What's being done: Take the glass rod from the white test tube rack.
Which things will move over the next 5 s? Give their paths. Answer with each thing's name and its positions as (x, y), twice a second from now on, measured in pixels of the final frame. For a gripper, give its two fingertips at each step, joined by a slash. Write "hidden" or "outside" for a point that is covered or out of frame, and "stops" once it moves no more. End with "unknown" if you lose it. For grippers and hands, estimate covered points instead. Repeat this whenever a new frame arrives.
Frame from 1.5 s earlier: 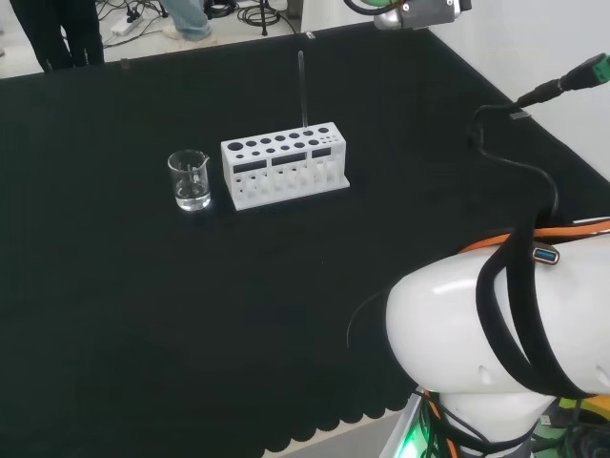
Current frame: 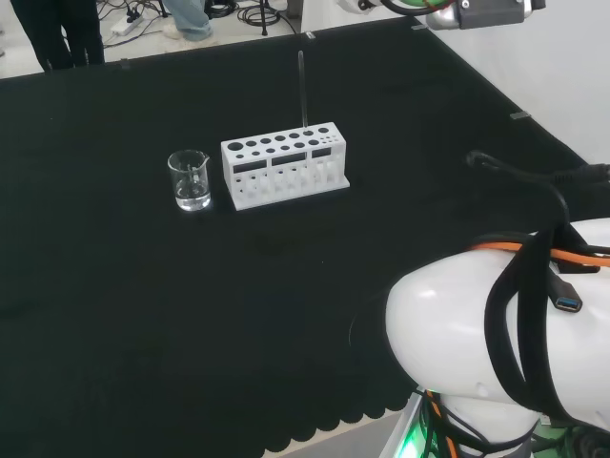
robot gripper with white fingertips: (347, 5)/(379, 1) (341, 4)/(373, 0) (329, 3)/(361, 0) outside outside outside (280, 42)/(330, 40) (276, 54)/(327, 52) (276, 65)/(326, 62) (282, 68)/(332, 64) (288, 74)/(335, 69)

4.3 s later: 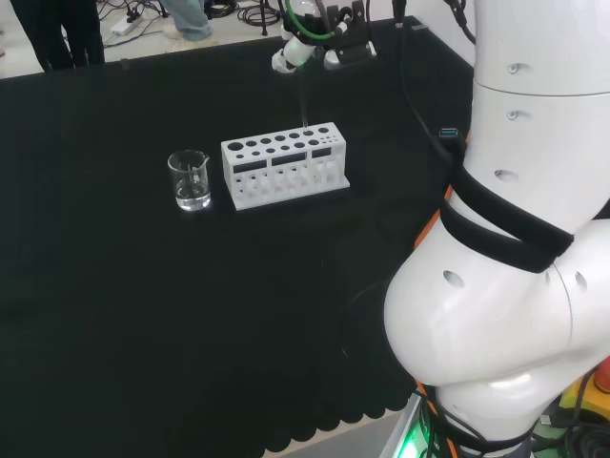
clear glass rod: (304, 111) (304, 111) (304, 111) (304, 111) (304, 111) (304, 111) (308, 107) (310, 88) (307, 68) (304, 62) (302, 61)
robot gripper with white fingertips: (279, 66)/(329, 63) (287, 72)/(335, 67) (291, 77)/(334, 73) (295, 82)/(333, 79) (296, 83)/(330, 81) (297, 81)/(323, 83) (302, 80)/(321, 82) (304, 63)/(321, 67) (301, 47)/(319, 51) (297, 41)/(316, 45) (295, 38)/(314, 43)

